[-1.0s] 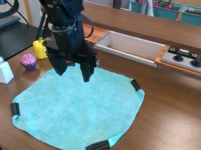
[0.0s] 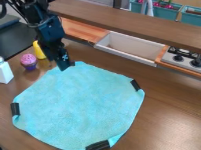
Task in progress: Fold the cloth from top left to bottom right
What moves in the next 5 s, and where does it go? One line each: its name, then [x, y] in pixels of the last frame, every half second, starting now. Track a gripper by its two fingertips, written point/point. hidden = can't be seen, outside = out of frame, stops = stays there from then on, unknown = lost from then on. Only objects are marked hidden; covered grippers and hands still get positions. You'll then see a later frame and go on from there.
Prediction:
turquoise cloth: [78, 104] [78, 104] [78, 104] [78, 104] [78, 104] [78, 104] [77, 103] [77, 102] [77, 105] [78, 112] [77, 116]
black robot gripper: [51, 60]/[63, 70] [56, 52]/[67, 62] [63, 52]/[73, 62] [64, 55]/[74, 66] [65, 58]/[74, 67] [66, 60]/[74, 70] [66, 62]/[71, 69] [65, 63]/[69, 67] [70, 76]/[73, 79] [81, 104]/[84, 108] [81, 118]/[85, 122]

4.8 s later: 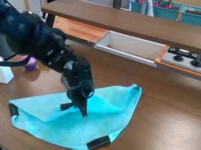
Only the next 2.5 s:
black robot gripper: [82, 113]/[85, 117] [81, 126]/[85, 130] [80, 138]/[85, 144] [71, 127]/[77, 134] [57, 104]/[65, 112] [46, 85]/[56, 95]

